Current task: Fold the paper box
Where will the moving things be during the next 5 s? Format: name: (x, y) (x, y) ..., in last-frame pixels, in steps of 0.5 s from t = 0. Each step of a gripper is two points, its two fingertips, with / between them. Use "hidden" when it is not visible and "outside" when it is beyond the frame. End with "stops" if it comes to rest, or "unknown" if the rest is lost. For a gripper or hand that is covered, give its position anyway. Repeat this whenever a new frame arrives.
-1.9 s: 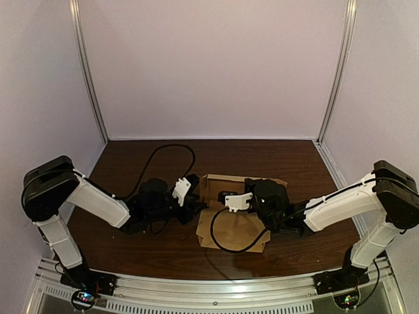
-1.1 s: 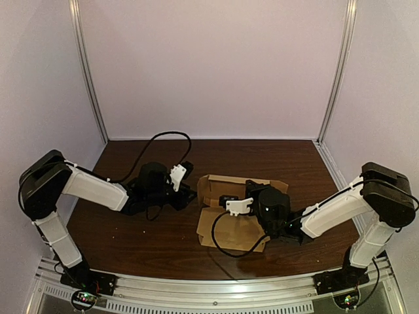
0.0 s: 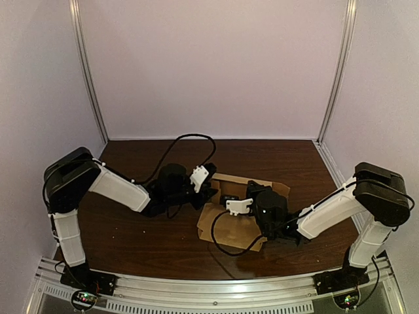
brown cardboard box: (241, 211) (242, 207) (239, 206) (229, 217) (226, 222) (226, 225) (226, 228) (226, 227) (226, 224) (235, 223) (237, 222)
left gripper: (218, 190)/(217, 192) (219, 183)/(219, 185) (220, 179)/(219, 181) (218, 181)/(218, 183) (217, 185)/(217, 187) (217, 188)/(216, 190) (216, 192)/(215, 194) (216, 194)/(215, 196) (212, 196)/(213, 198) (213, 199)/(214, 201) (215, 196)/(216, 198)
right gripper: (247, 192)/(249, 195) (247, 192)/(249, 195) (246, 193)/(248, 195) (257, 196)/(259, 198) (252, 196)/(254, 198) (240, 196)/(242, 198) (229, 196)/(231, 198) (227, 197)/(229, 199) (224, 194)/(226, 196) (227, 193)/(229, 195) (231, 189)/(233, 191)

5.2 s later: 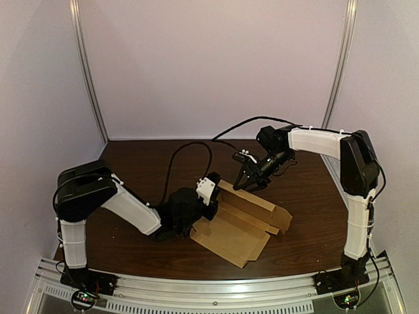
brown cardboard box: (239, 222) (240, 224) (239, 225) (238, 225) (235, 227) (233, 228) (231, 226) (232, 224) stops
left gripper: (218, 195)/(219, 197) (222, 196)/(223, 198) (220, 197)/(221, 199) (218, 198)/(219, 200) (215, 199)/(216, 201) (215, 199)/(216, 201) (217, 197)/(218, 199) (214, 197)/(215, 199) (210, 198)/(210, 200) (205, 200)/(205, 202) (223, 183)/(222, 185)
right gripper: (233, 188)/(235, 190) (235, 190)/(237, 192) (236, 190)/(237, 192) (236, 191)/(238, 193) (238, 188)/(240, 190) (243, 196)/(245, 198) (242, 200)/(244, 202) (241, 199)/(243, 201) (249, 192)/(251, 193) (260, 182)/(262, 184) (278, 193)/(280, 195)

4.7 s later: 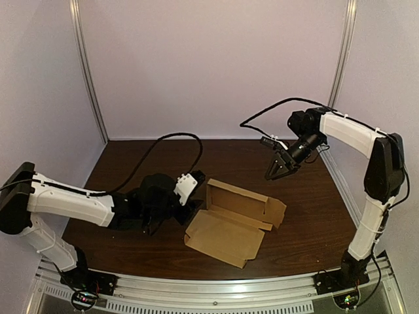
brown cardboard box: (233, 222) (233, 222) (233, 222) (217, 225) (209, 226) (209, 226) (207, 228) stops
left gripper: (203, 201)/(202, 203) (241, 165)/(241, 167) (218, 169)/(217, 171) (192, 173)/(191, 175) (212, 183)/(211, 185) (219, 190)/(217, 192) (220, 190)/(218, 192) (213, 182)/(212, 184) (190, 179)/(190, 181) (175, 203)/(174, 205) (185, 199)/(185, 201)
right gripper: (265, 178)/(267, 180) (291, 208)/(293, 210) (279, 205)/(281, 207) (257, 193)/(258, 195) (256, 195)/(258, 197) (263, 195)/(265, 197) (254, 202)/(256, 204) (257, 205)/(259, 207) (266, 210)/(268, 212) (266, 216)/(268, 218) (263, 217)/(264, 219)

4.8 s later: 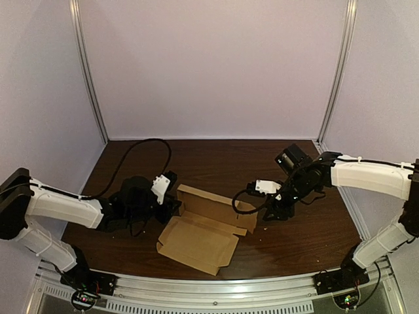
brown cardboard box: (206, 229) (207, 225) (209, 219) (207, 216) (206, 215) (205, 215) (210, 214) (208, 213) stops
left gripper: (181, 202)/(181, 204) (194, 193)/(194, 195) (210, 181)/(209, 183) (186, 182)/(185, 184) (164, 196)/(163, 199) (156, 205)/(155, 207) (157, 210)/(156, 212) (164, 215)/(163, 217) (168, 212)/(168, 215) stops
right gripper: (263, 218)/(264, 220) (263, 214)/(264, 216) (257, 206)/(259, 208) (234, 188)/(236, 190) (232, 192)/(234, 194) (231, 203)/(233, 205) (255, 222)/(257, 224) (260, 220)/(262, 222) (239, 214)/(241, 216) (244, 222)/(246, 224) (265, 241)/(267, 243)

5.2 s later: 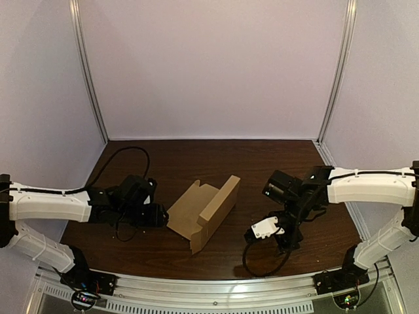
brown cardboard box: (206, 211) (205, 211) (213, 212) (231, 227) (236, 230) (236, 230) (238, 229) (240, 226) (242, 222) (243, 220) (241, 219)
left gripper: (169, 215)/(168, 218) (166, 214)/(166, 217) (160, 211)/(160, 213) (173, 227)/(172, 229) (194, 239)/(193, 240) (207, 245)/(207, 247) (214, 250)/(214, 252) (211, 241)/(210, 243) (207, 232)/(206, 234) (199, 225)/(199, 227) (184, 227)/(183, 229)
right gripper: (278, 253)/(280, 255) (230, 214)/(232, 216) (250, 236)/(252, 238) (269, 252)/(271, 254) (260, 244)/(262, 246) (245, 241)/(247, 243) (241, 240)/(243, 242) (247, 231)/(249, 233) (253, 222)/(255, 224) (256, 211)/(258, 213) (251, 195)/(253, 197)

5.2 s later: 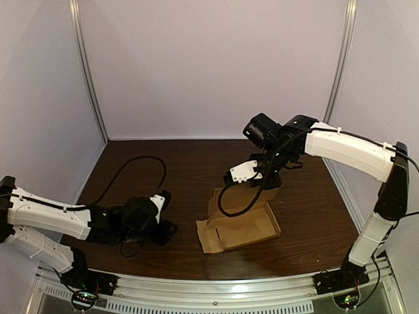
brown cardboard box: (240, 218) (250, 208) (251, 208) (252, 209) (253, 208) (255, 207) (257, 206) (258, 205) (259, 204) (261, 202) (263, 200)
left gripper: (178, 227)/(177, 229) (190, 232)/(189, 234) (199, 225)/(199, 227) (209, 219)/(209, 221) (213, 216)/(213, 218) (216, 212)/(215, 214) (220, 211)/(219, 213) (224, 212)/(224, 214) (228, 213)/(228, 215) (231, 211)/(231, 213) (234, 209)/(234, 211)
right gripper: (249, 190)/(251, 191) (268, 185)/(270, 187) (271, 187)/(273, 189) (274, 188)/(276, 190) (276, 188)/(278, 190) (276, 188)/(278, 190) (274, 186)/(276, 188) (270, 183)/(272, 185) (266, 180)/(268, 182) (266, 177)/(269, 180) (266, 175)/(269, 178)

